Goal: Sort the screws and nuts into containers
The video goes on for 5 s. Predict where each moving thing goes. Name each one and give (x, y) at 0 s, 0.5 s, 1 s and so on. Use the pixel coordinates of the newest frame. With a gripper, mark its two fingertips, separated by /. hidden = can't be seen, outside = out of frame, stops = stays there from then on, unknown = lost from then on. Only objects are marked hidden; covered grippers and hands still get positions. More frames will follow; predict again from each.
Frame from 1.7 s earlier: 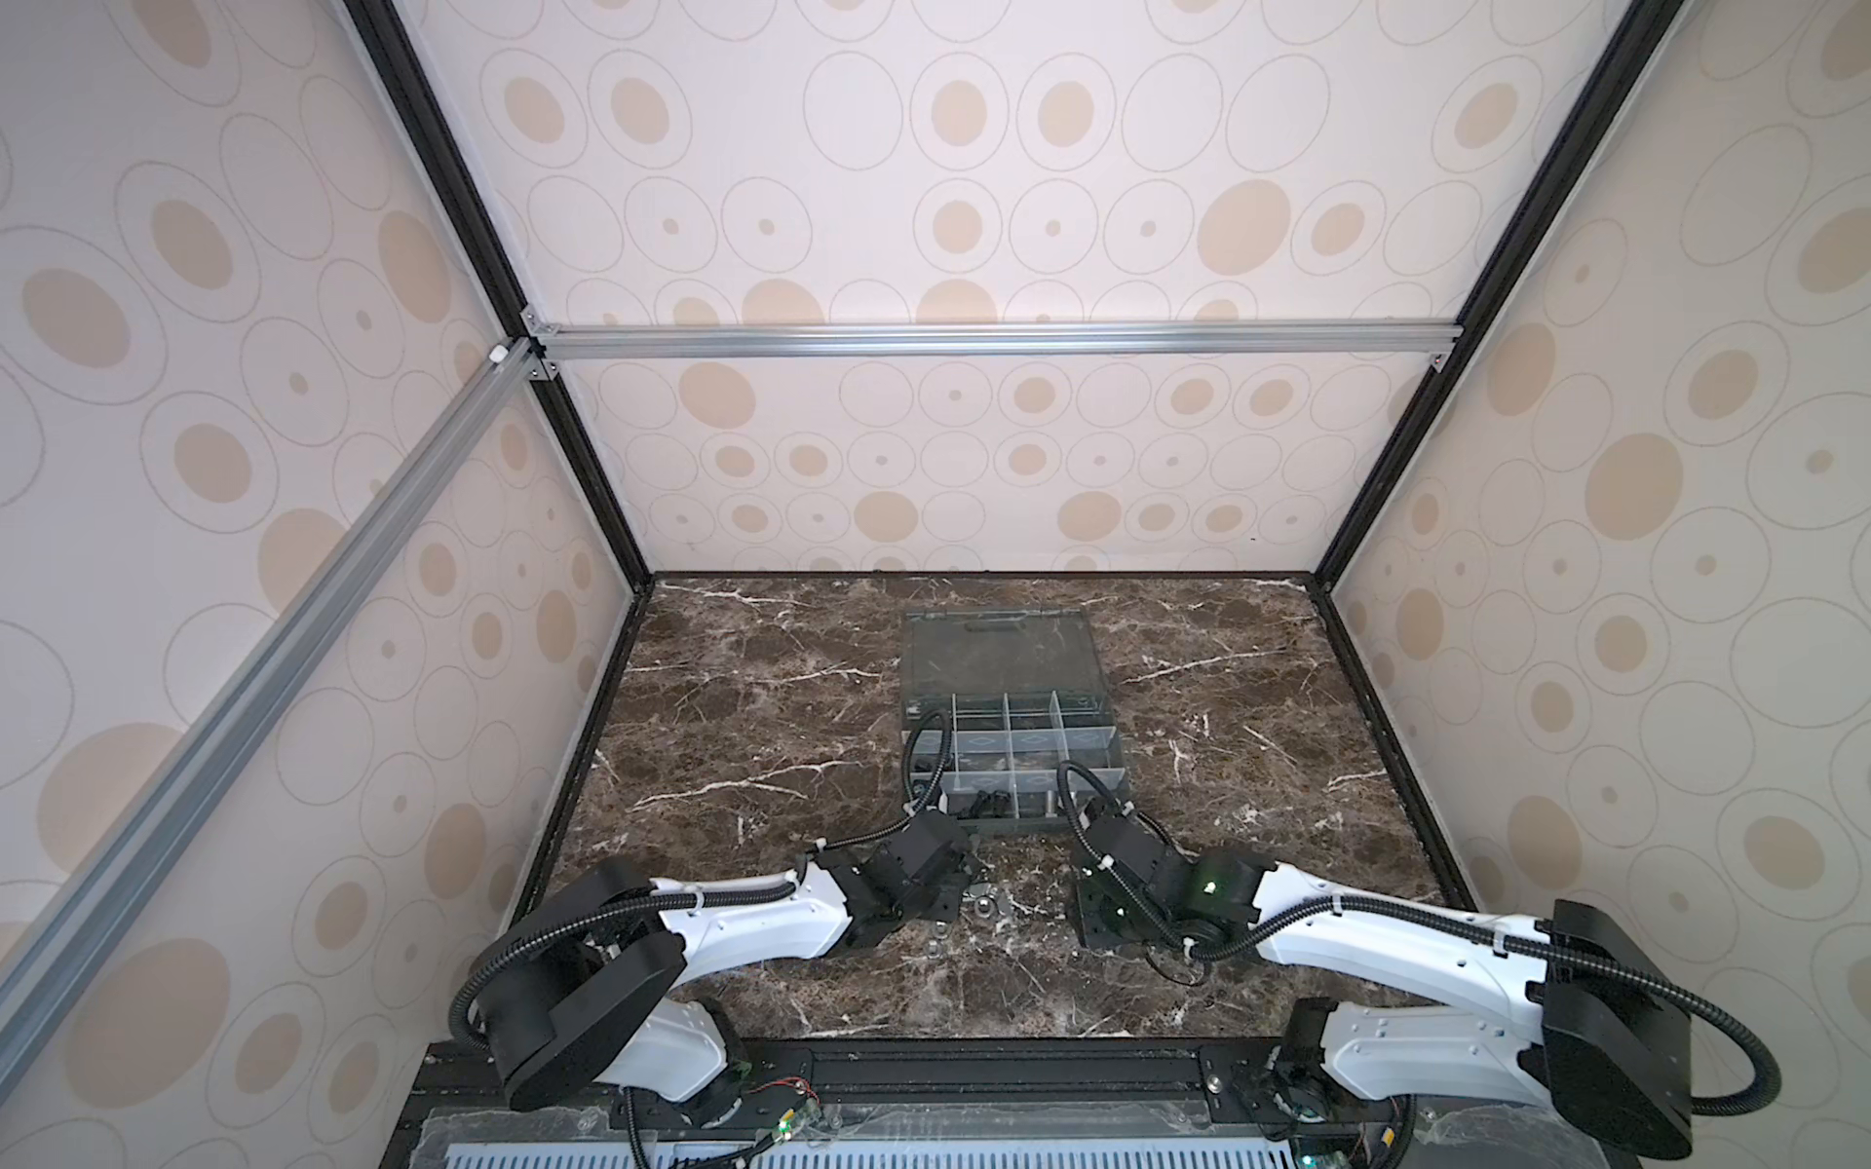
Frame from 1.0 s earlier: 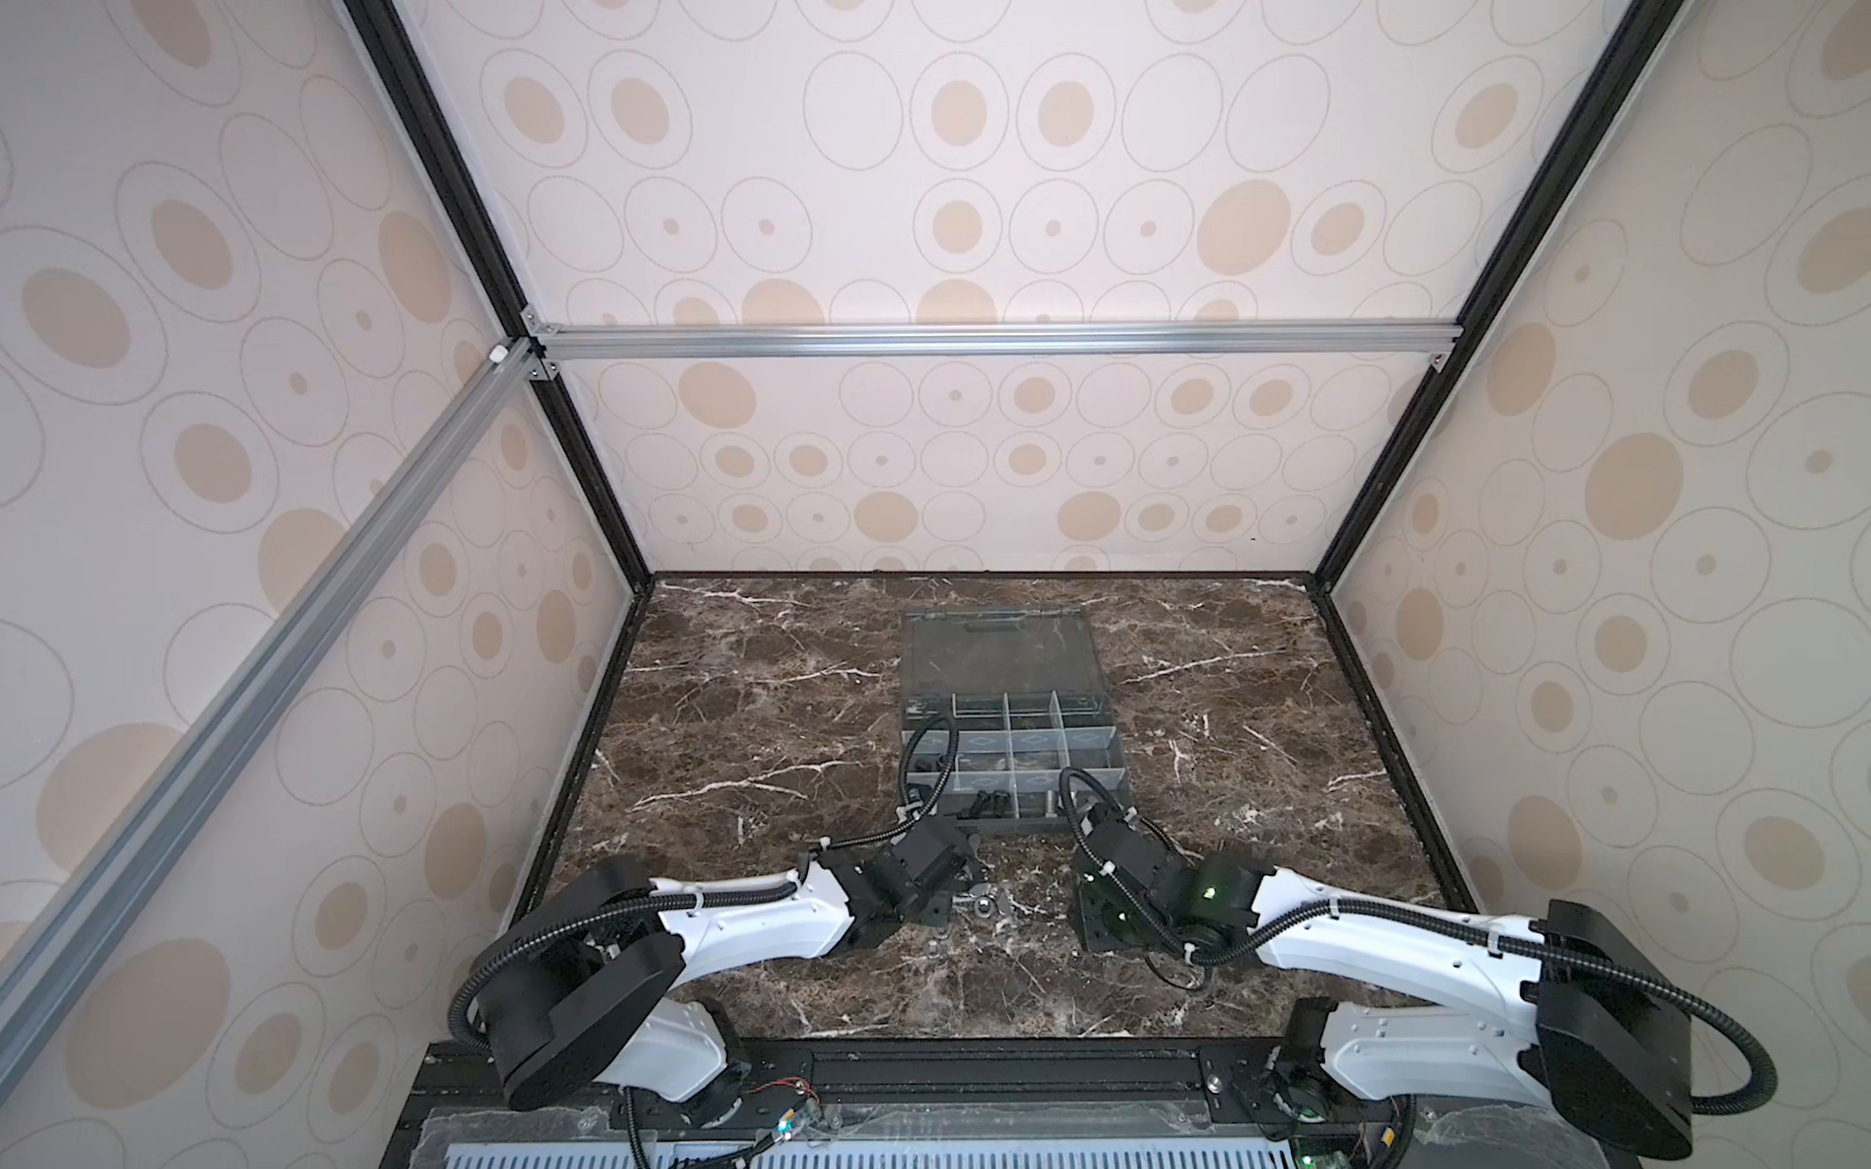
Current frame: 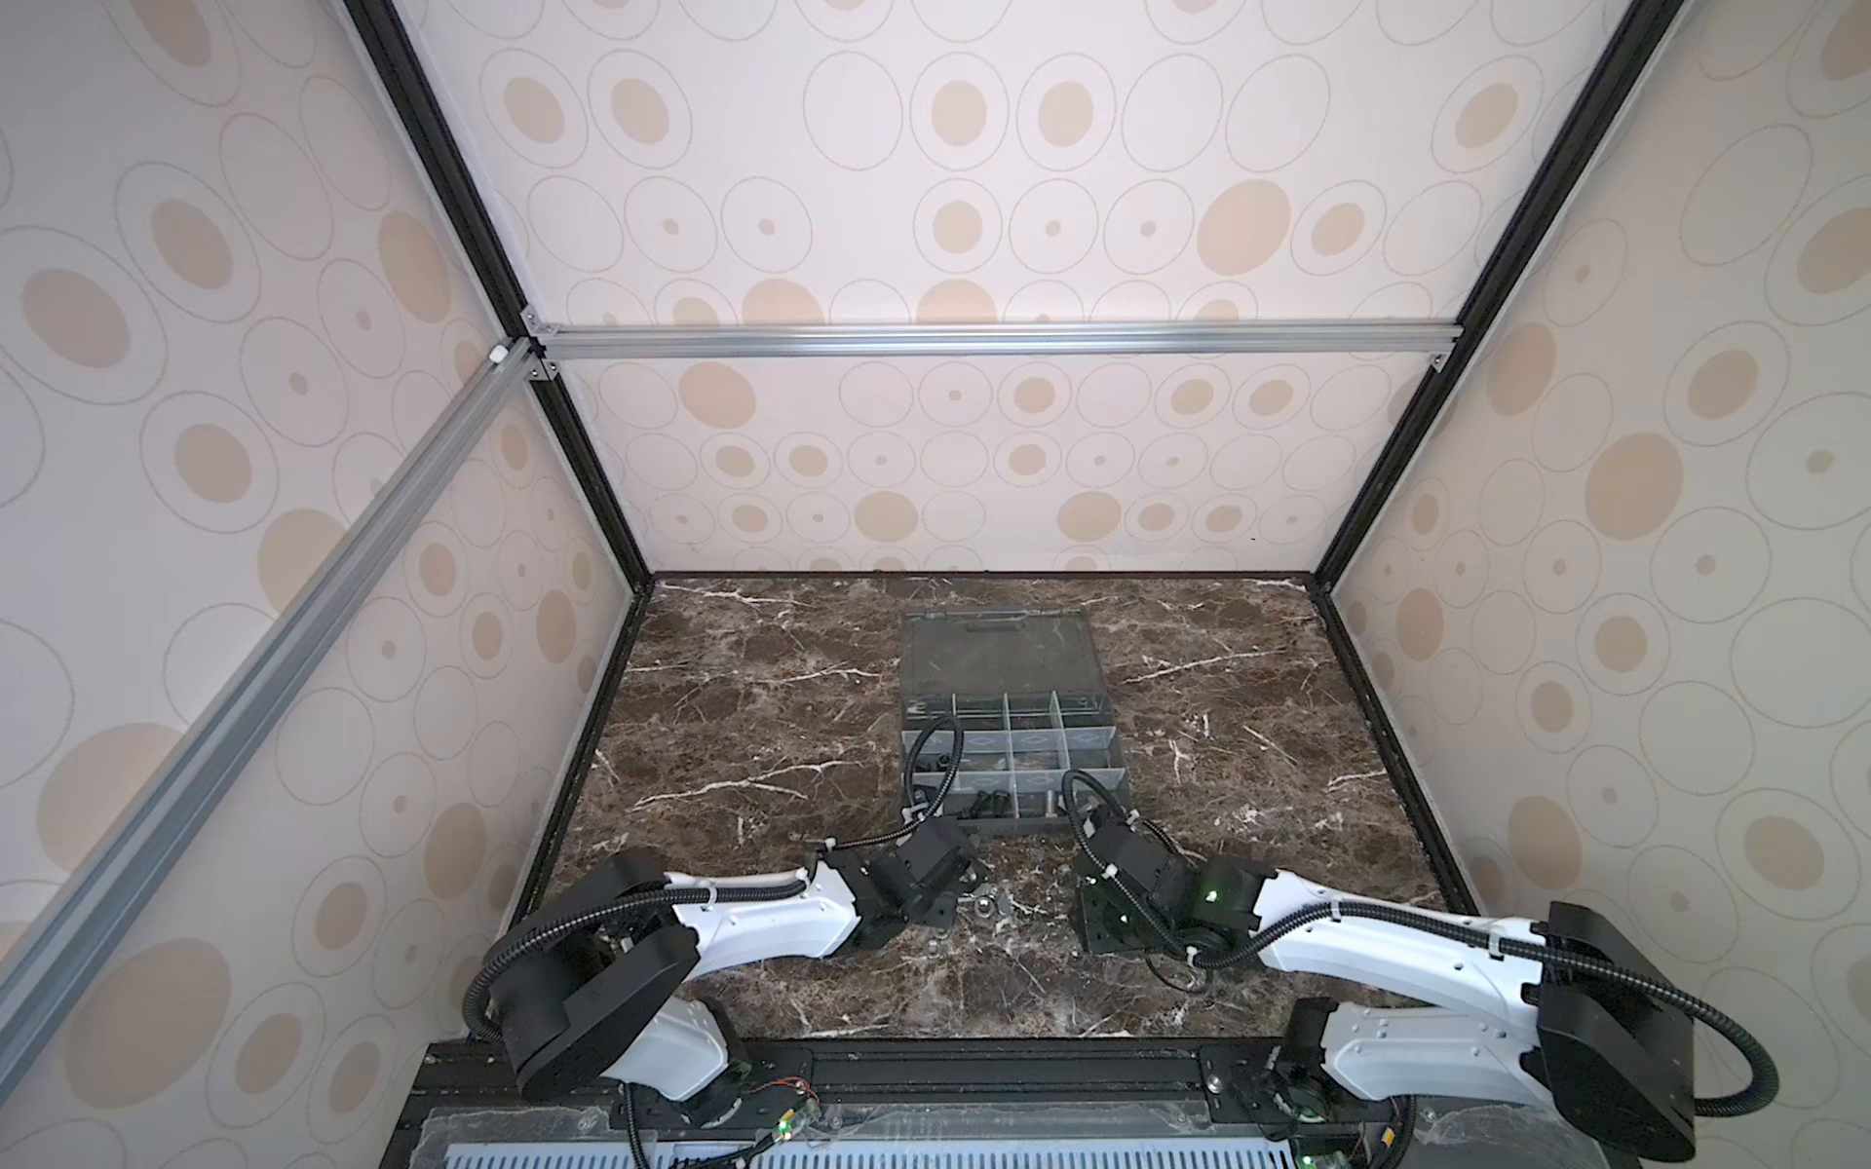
silver nut: (979, 871) hidden hidden hidden hidden hidden hidden hidden (988, 763) stops
left gripper: (973, 862)/(982, 883) (979, 860)/(988, 877) (981, 861)/(990, 874) (978, 866)/(986, 876) (978, 859)/(987, 866) (984, 810)/(993, 814) (988, 754)/(999, 758) (964, 777)/(979, 787) (913, 827)/(919, 853) (904, 839)/(909, 867) (895, 851)/(899, 880)
right gripper: (1082, 938)/(1085, 903) (1082, 938)/(1085, 903) (1082, 938)/(1085, 903) (1083, 940)/(1085, 905) (1085, 941)/(1085, 906) (1092, 941)/(1091, 906) (1103, 942)/(1100, 907) (1104, 945)/(1101, 909) (1092, 944)/(1089, 910) (1059, 932)/(1050, 900) (1025, 920)/(1012, 890)

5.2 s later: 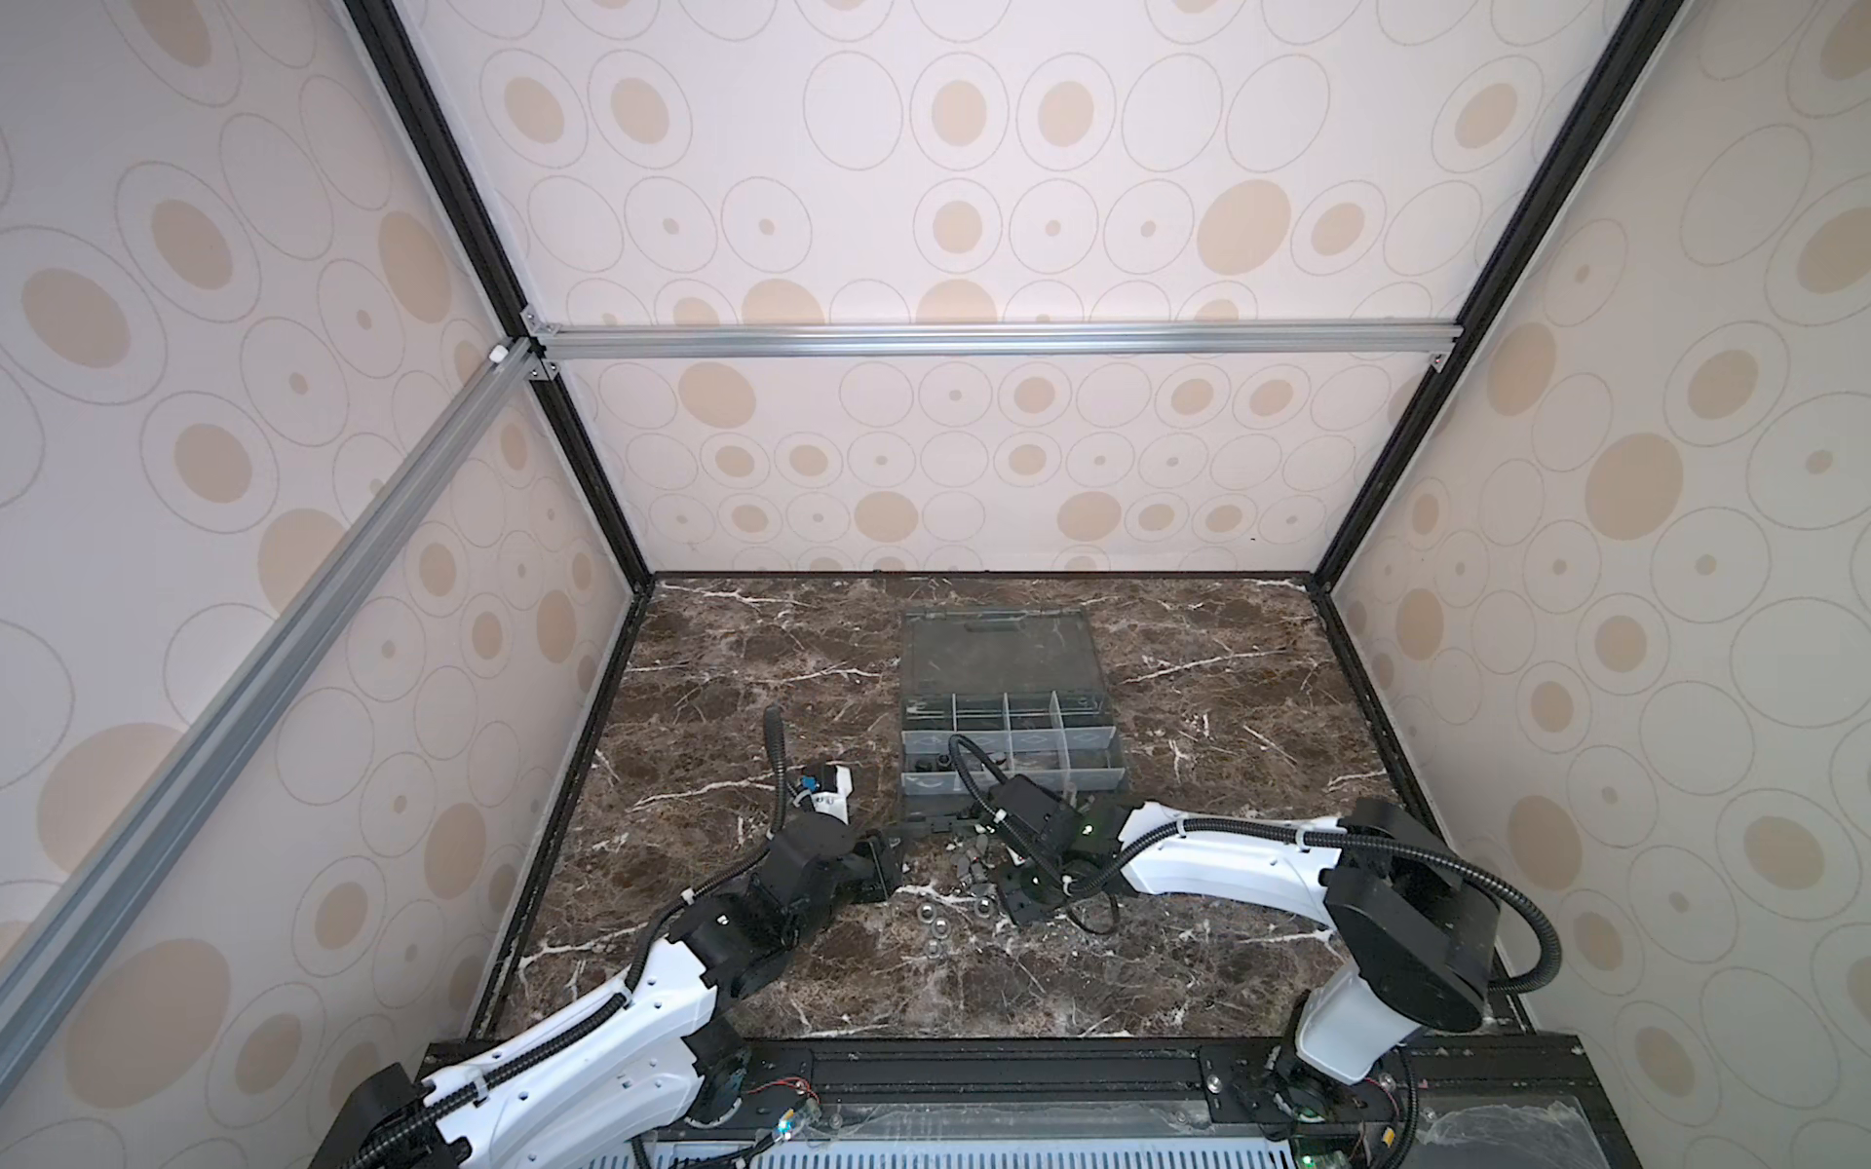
small silver nut: (979, 894) (979, 894) hidden hidden hidden hidden hidden hidden (1000, 760) stops
left gripper: (892, 856)/(895, 886) (891, 856)/(893, 888) (889, 856)/(892, 888) (890, 855)/(892, 889) (893, 853)/(892, 890) (897, 851)/(892, 891) (900, 851)/(895, 893) (904, 853)/(898, 896) (914, 861)/(908, 903) (939, 875)/(932, 912) (958, 876)/(950, 911)
right gripper: (1011, 915)/(997, 886) (996, 916)/(981, 890) (984, 907)/(973, 890) (983, 883)/(974, 871) (984, 832)/(977, 821) (985, 782)/(979, 770) (995, 777)/(986, 761) (1007, 785)/(995, 762) (1036, 817)/(1021, 788) (1081, 867)/(1068, 836) (1098, 887)/(1087, 855)

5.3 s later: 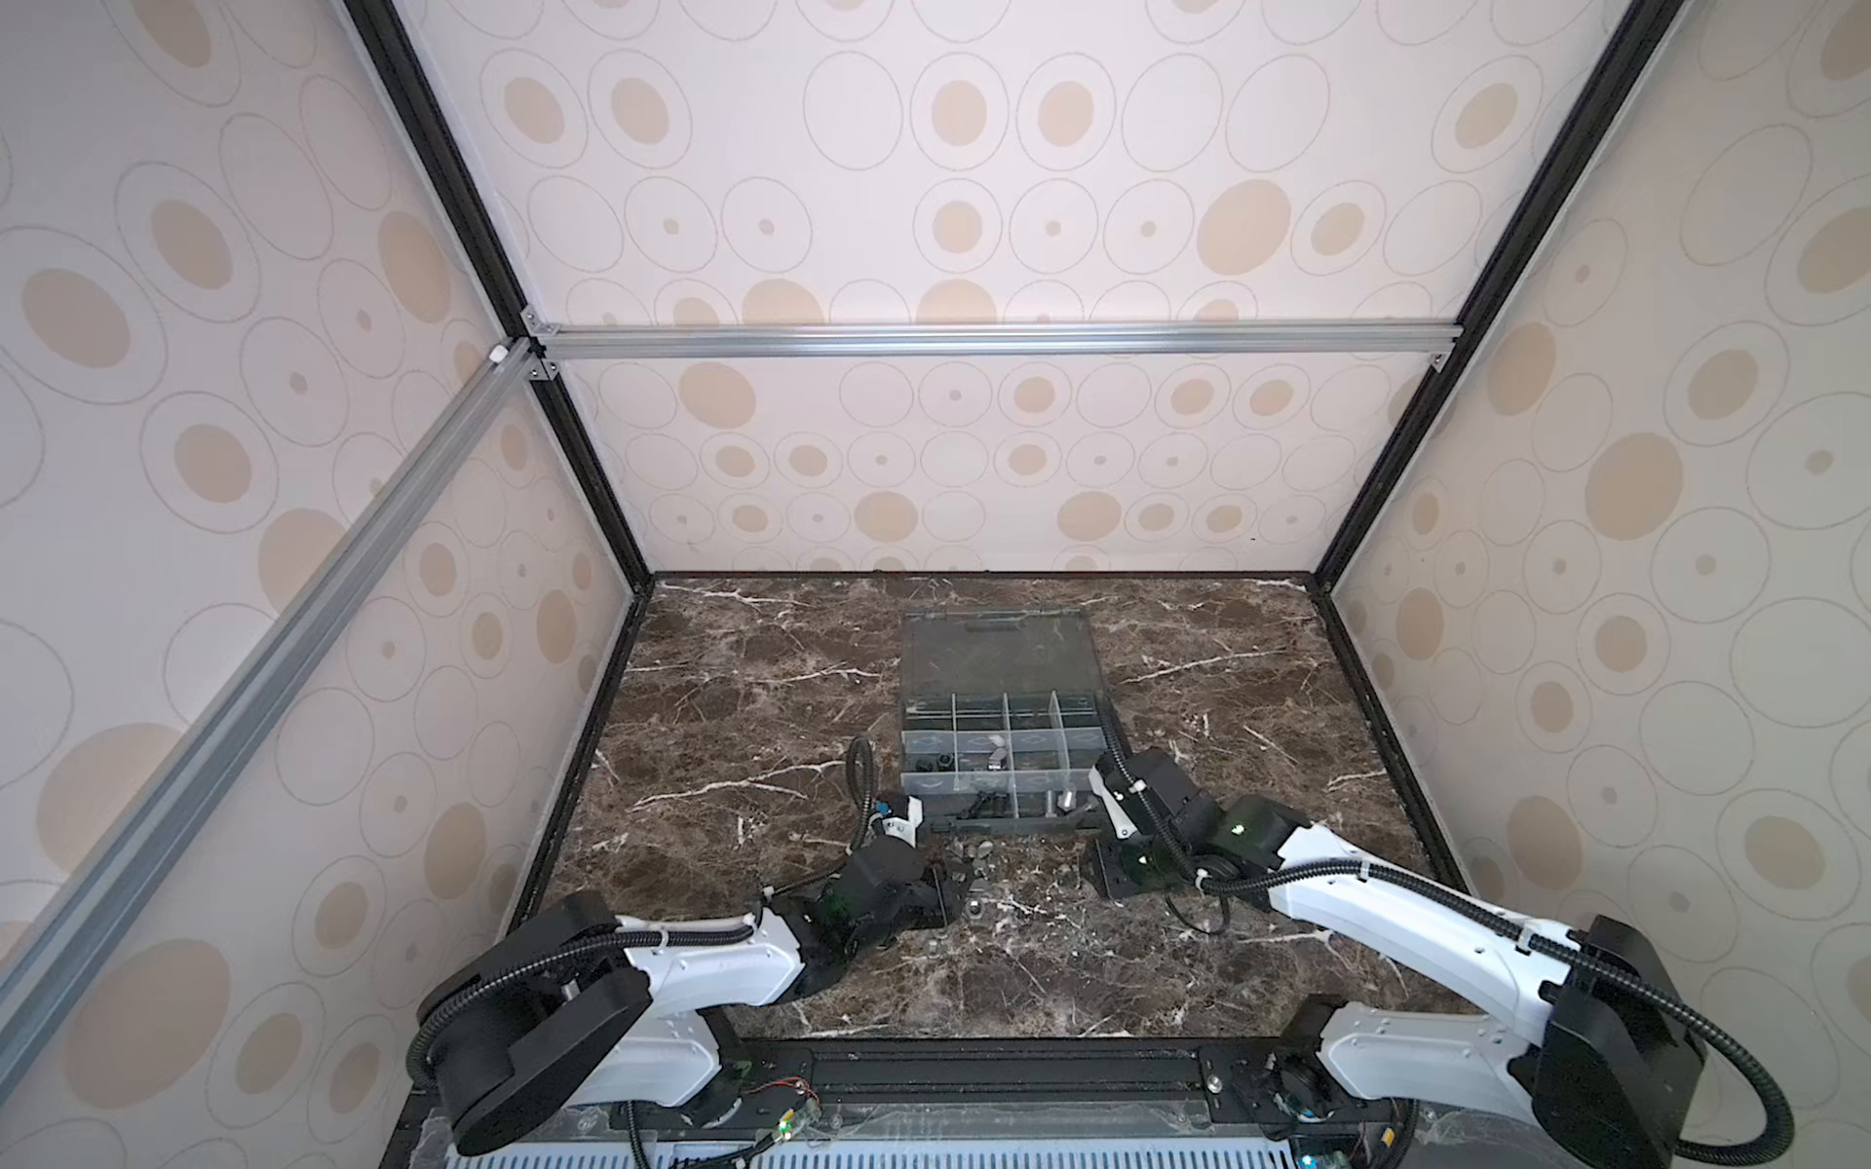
left gripper: (965, 874)/(959, 909) (967, 874)/(959, 907) (968, 874)/(959, 906) (965, 874)/(956, 900) (956, 883)/(953, 897) (950, 886)/(948, 899) (951, 878)/(948, 890) (959, 836)/(956, 848) (965, 771)/(964, 783) (969, 741)/(968, 763) (958, 749)/(953, 780)

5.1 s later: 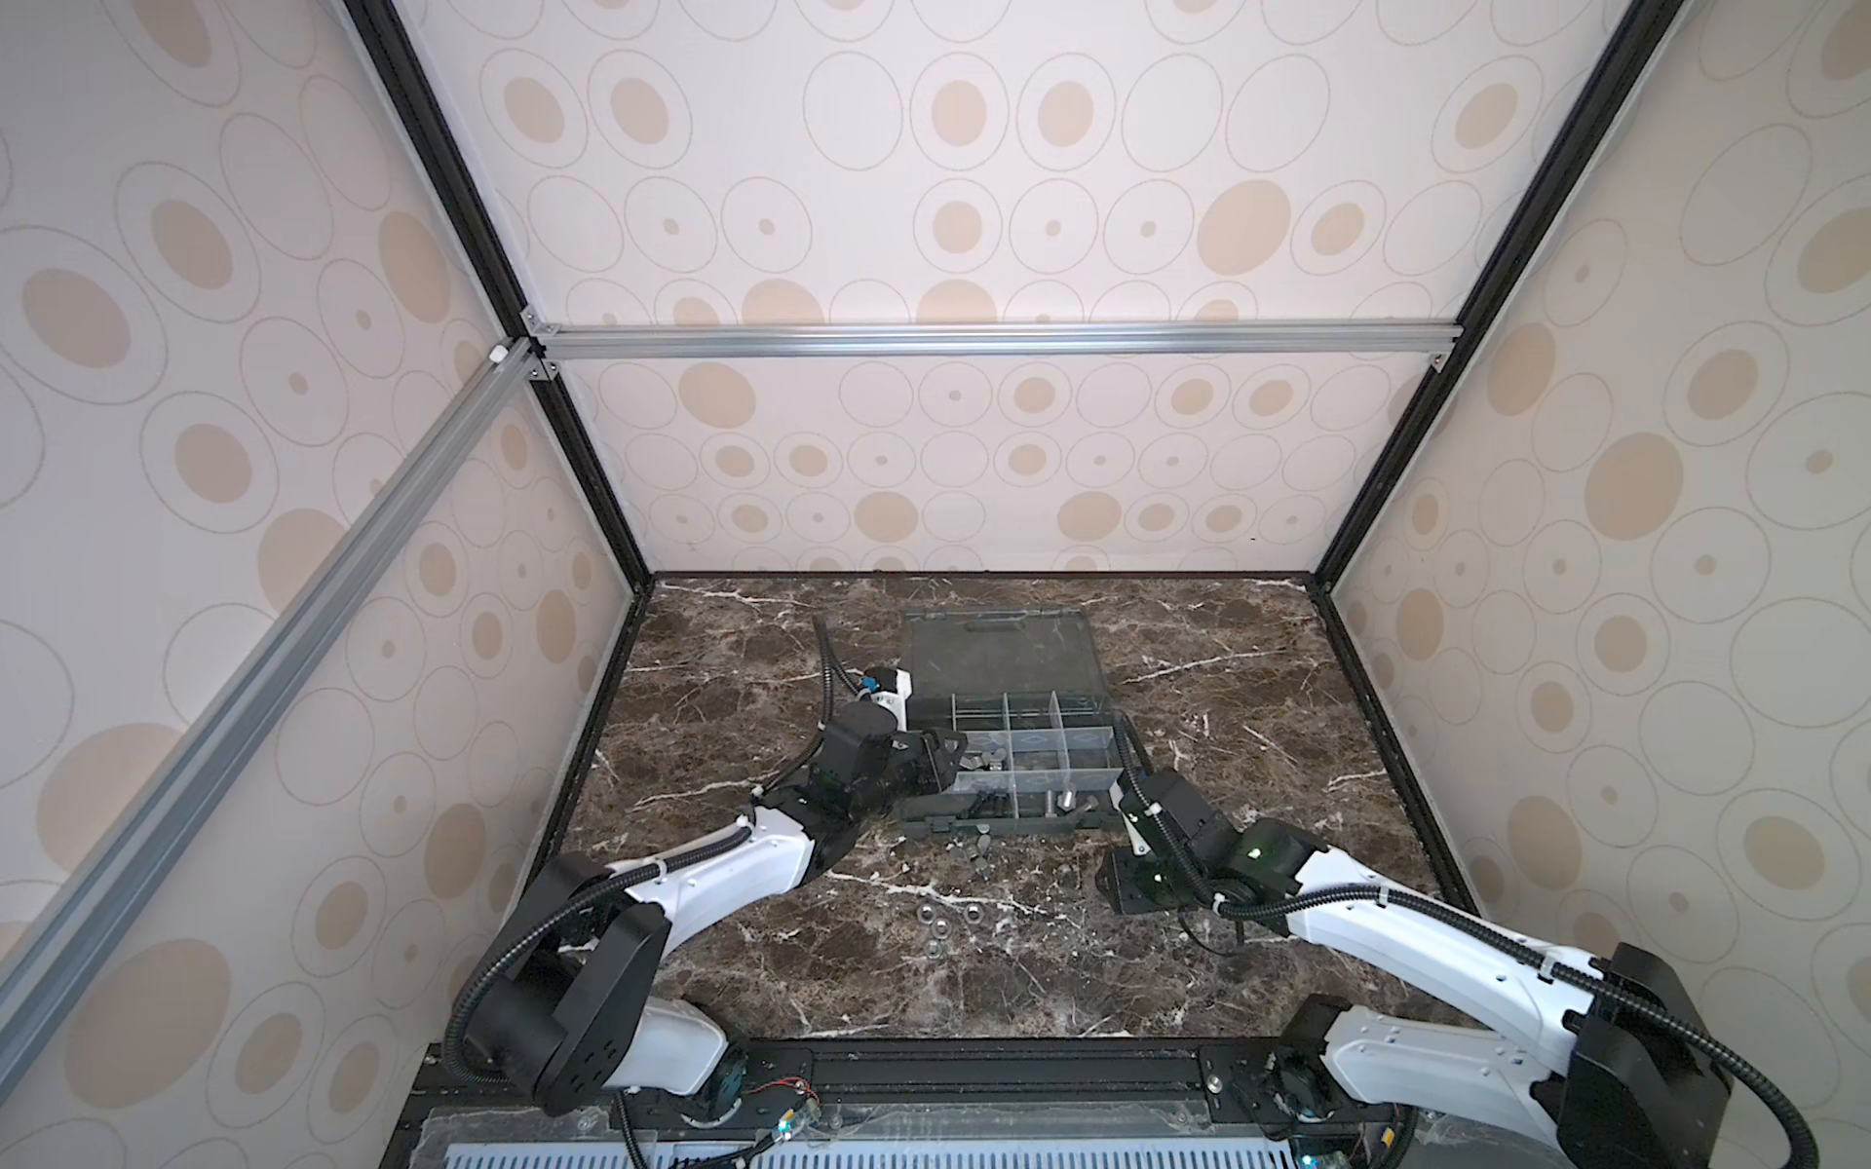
left gripper: (956, 751)/(950, 783) (901, 810)/(901, 845) (874, 836)/(880, 868) (872, 836)/(870, 878) (871, 838)/(866, 882) stops
right gripper: (1117, 909)/(1105, 874) (1105, 909)/(1096, 874) (1064, 886)/(1052, 853) (1008, 878)/(991, 851) (981, 879)/(965, 853) (974, 884)/(960, 855) (968, 886)/(953, 856) (947, 891)/(930, 865) (938, 897)/(921, 874) stops

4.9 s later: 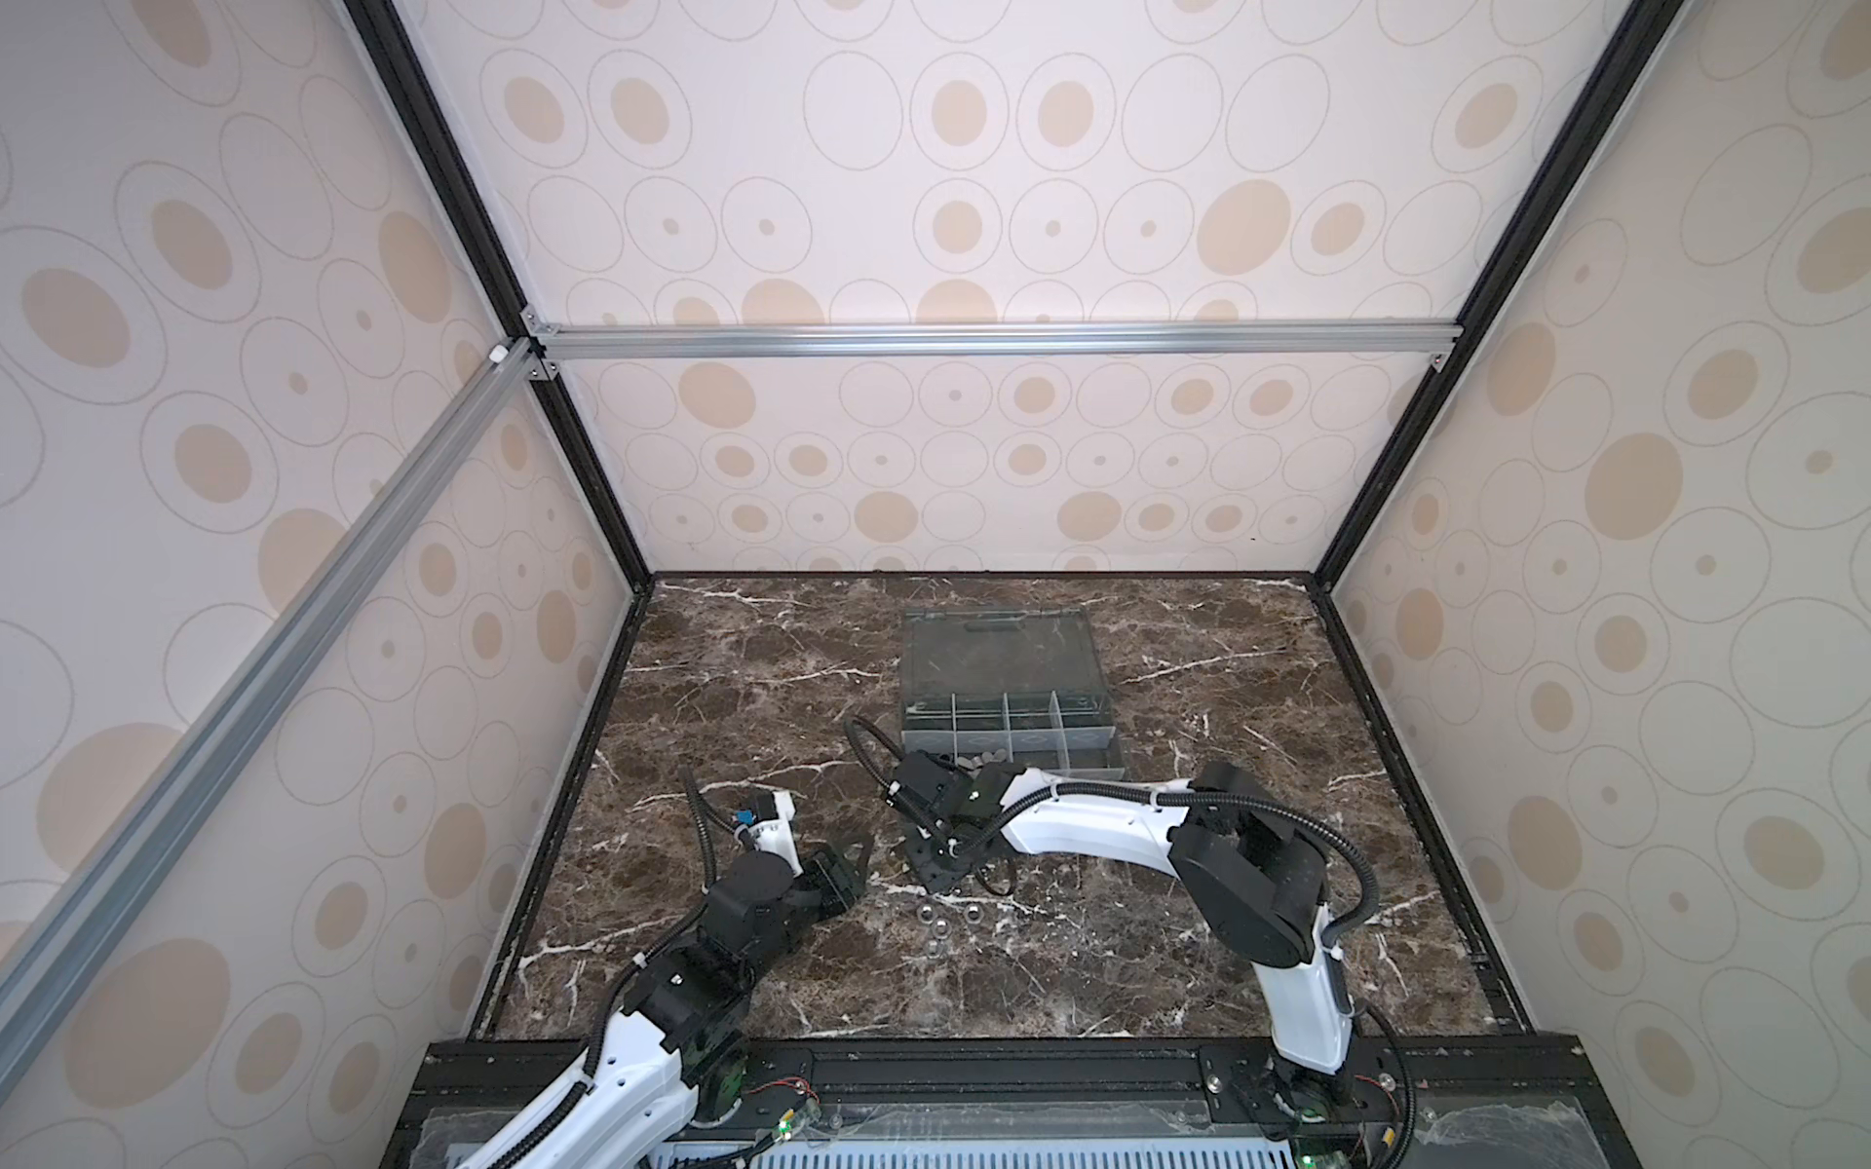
left gripper: (865, 842)/(860, 888) (865, 842)/(860, 888) (865, 842)/(860, 888) (865, 842)/(860, 888) (865, 842)/(860, 888) (865, 842)/(862, 888) (873, 844)/(868, 888) (896, 850)/(884, 891) (947, 857)/(937, 894) (994, 857)/(980, 889) (997, 877)/(978, 904)
right gripper: (938, 891)/(927, 880) (938, 894)/(930, 886) (953, 839)/(944, 830) (979, 746)/(970, 736) (977, 758)/(965, 744) (1012, 780)/(998, 760) (1053, 831)/(1038, 803) (1069, 860)/(1055, 829) (1085, 873)/(1075, 841) (1100, 884)/(1089, 852) (1107, 893)/(1095, 861)

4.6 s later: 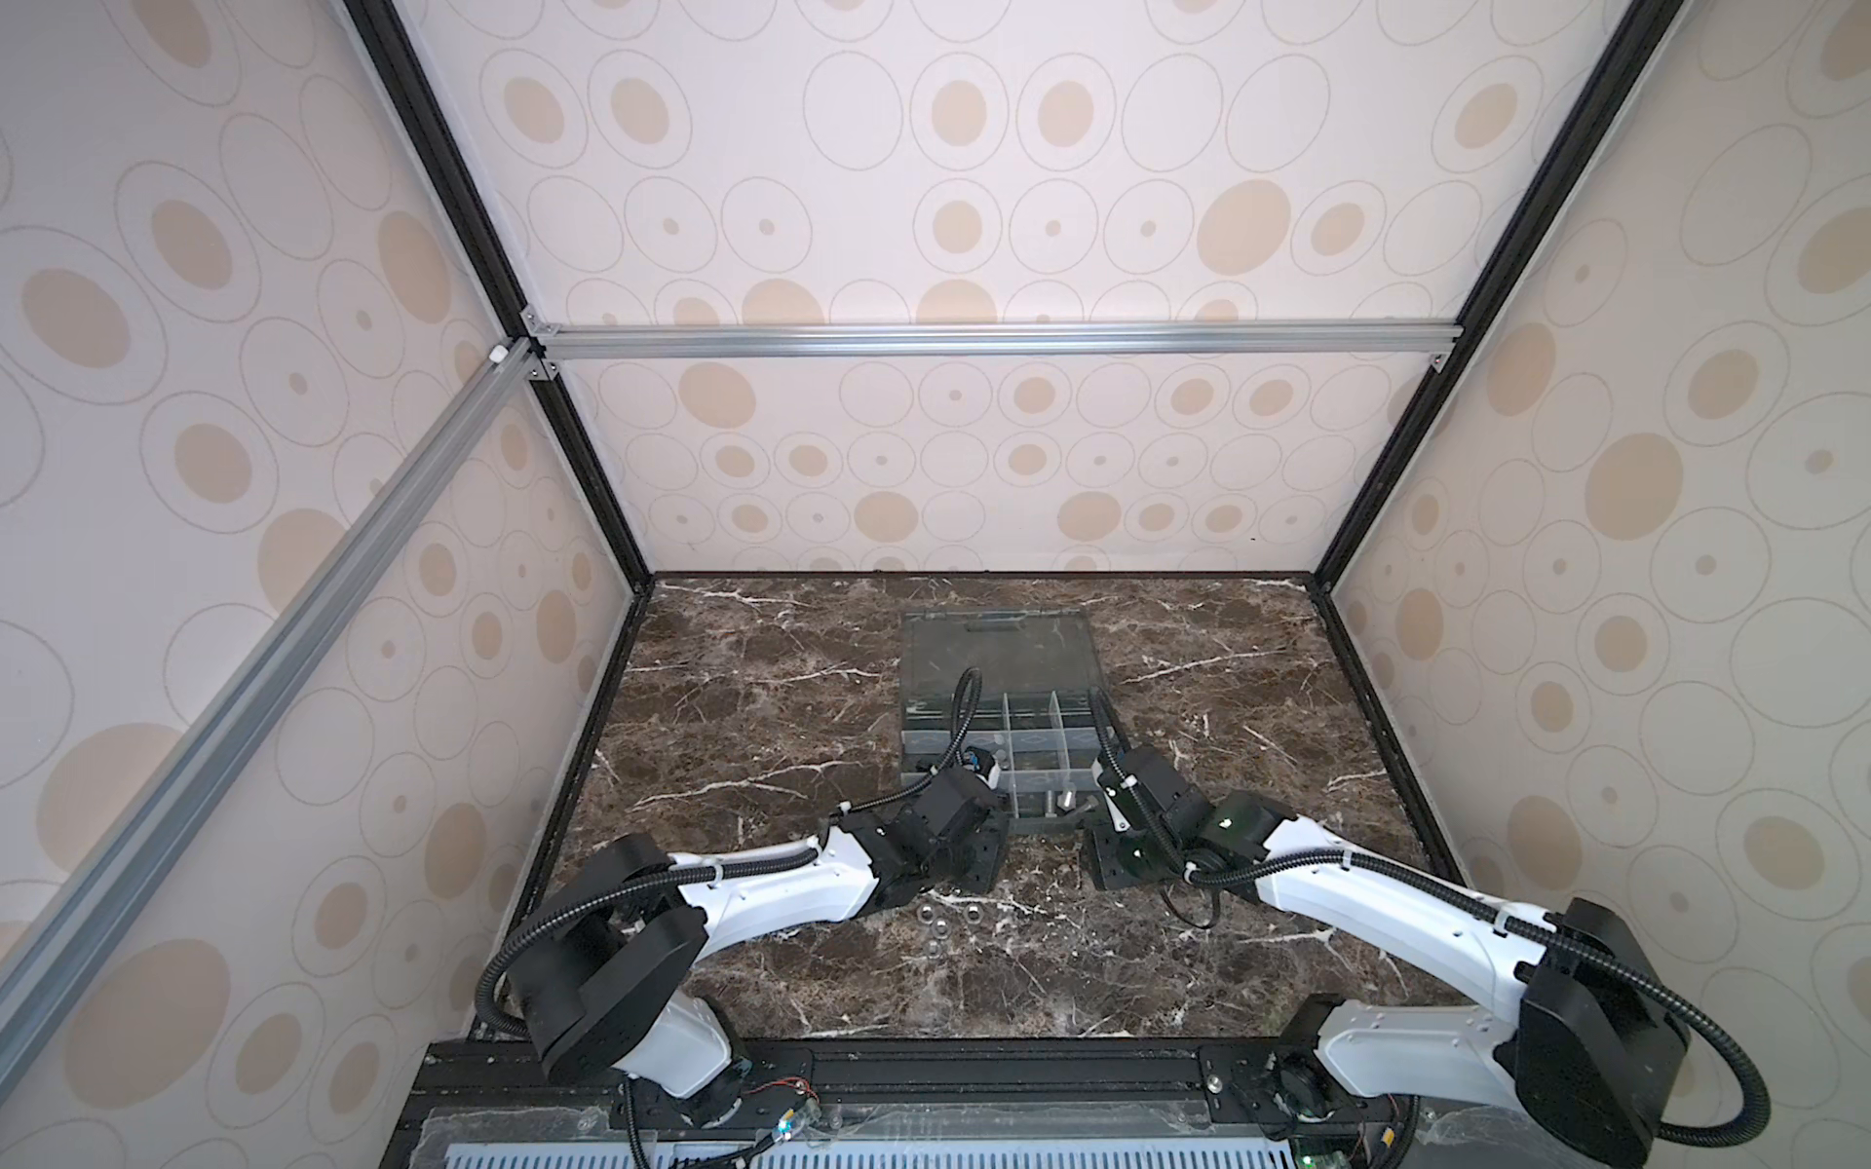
silver hex nut: (988, 909) (988, 909) hidden hidden hidden hidden hidden (1029, 760) stops
left gripper: (1000, 856)/(985, 888) (997, 880)/(976, 906) (1000, 897)/(982, 915) (996, 899)/(984, 911) (1023, 863)/(1014, 872) (1055, 775)/(1044, 781) (1035, 769)/(1025, 786) (1014, 774)/(1009, 810) (941, 833)/(933, 865) (898, 852)/(895, 887) (889, 859)/(886, 894)
right gripper: (1102, 886)/(1090, 853) (1108, 894)/(1096, 862) (1108, 894)/(1099, 862) (1110, 896)/(1099, 864) (1111, 897)/(1101, 865) (1121, 904)/(1111, 871) (1124, 910)/(1113, 875) (1123, 912)/(1111, 877) (1108, 912)/(1099, 877) (1064, 919)/(1052, 887) (1026, 924)/(1011, 891)

